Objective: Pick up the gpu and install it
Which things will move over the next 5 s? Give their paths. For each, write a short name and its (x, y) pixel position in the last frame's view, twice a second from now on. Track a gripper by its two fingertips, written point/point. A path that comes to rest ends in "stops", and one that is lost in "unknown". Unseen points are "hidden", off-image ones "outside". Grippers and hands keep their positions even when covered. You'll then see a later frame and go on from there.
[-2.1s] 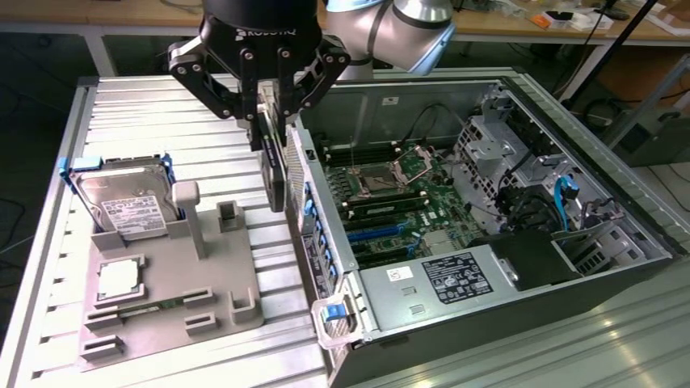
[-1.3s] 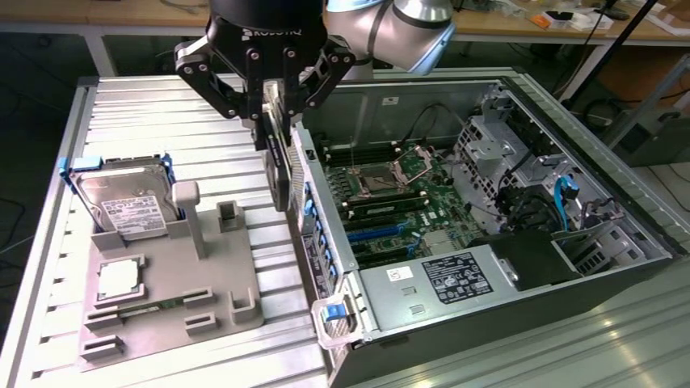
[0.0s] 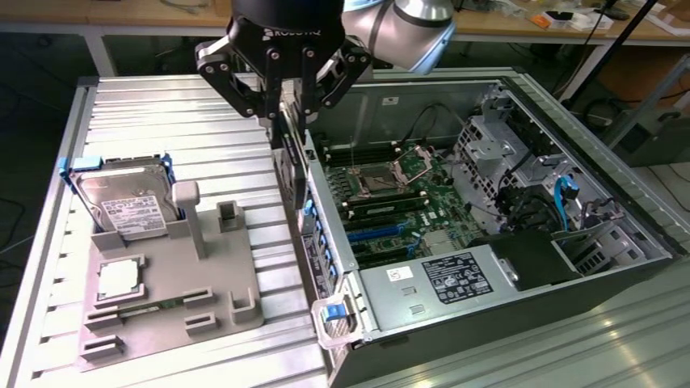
graphics card: (292, 144) (304, 144) (315, 143) (327, 142) (339, 142) (350, 141) (360, 139) (369, 137) (377, 136) (385, 134) (392, 133)
gripper: (295, 138)/(277, 140) (306, 137)/(288, 139) (318, 136)/(300, 138) (332, 135)/(315, 137) (342, 134)/(325, 136) (353, 133)/(337, 135) (363, 132)/(348, 134) (372, 131)/(357, 134) (381, 131)/(366, 133) (390, 130)/(375, 132) (398, 129)/(384, 131)

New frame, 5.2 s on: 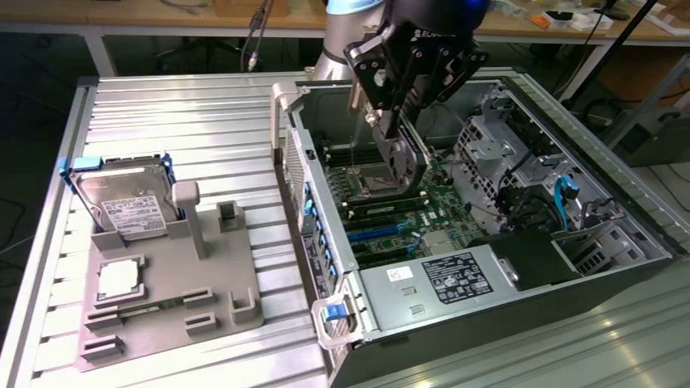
graphics card: (396, 133) (406, 130) (411, 129) (414, 128) (414, 128) (414, 128) (413, 127) (412, 127) (411, 126) stops
gripper: (402, 129)/(387, 131) (414, 128)/(400, 130) (423, 127)/(409, 129) stops

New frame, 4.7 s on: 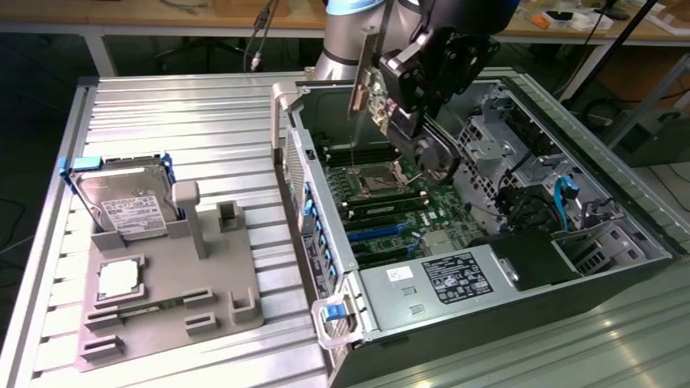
graphics card: (408, 124) (406, 124) (404, 123) (402, 123) (401, 123) (400, 123) (398, 124) stops

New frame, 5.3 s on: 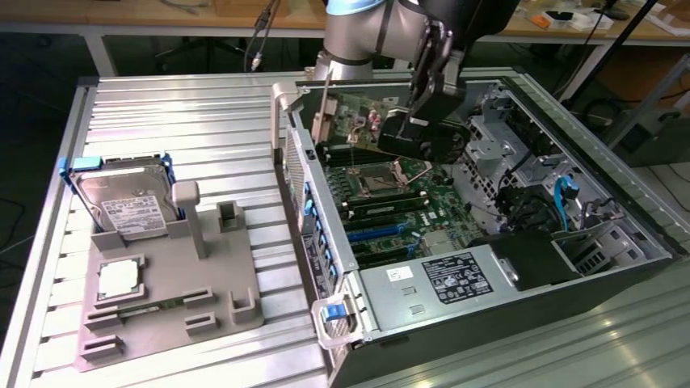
graphics card: (394, 127) (394, 128) (396, 128) (402, 128) (405, 129) (407, 129) (408, 129) (412, 129) (417, 129) stops
gripper: (408, 123)/(408, 133) (407, 123)/(409, 134) (407, 123)/(409, 134) (416, 122)/(419, 133) (420, 122)/(423, 133) (420, 122)/(423, 133) (422, 122)/(425, 133) (425, 121)/(429, 132) (430, 121)/(434, 132) stops

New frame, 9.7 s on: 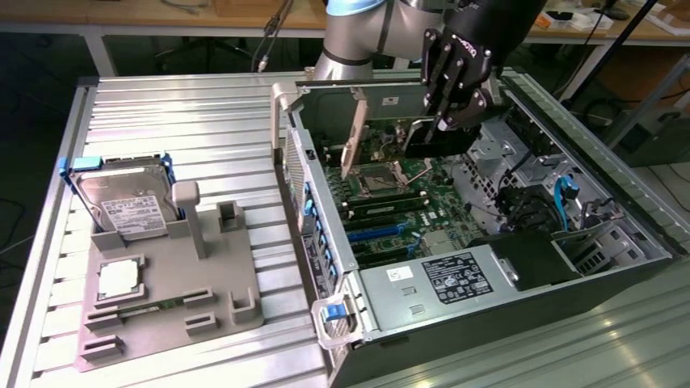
graphics card: (415, 140) (415, 142) (415, 143) (414, 144) (413, 145) (412, 147) (410, 149) (408, 151) (406, 152) stops
gripper: (426, 128)/(432, 138) (426, 130)/(432, 140) (425, 131)/(431, 141) (425, 132)/(431, 142) (425, 133)/(430, 143) (424, 135)/(429, 145) (422, 139)/(427, 149) (420, 141)/(425, 151) (417, 141)/(422, 151) stops

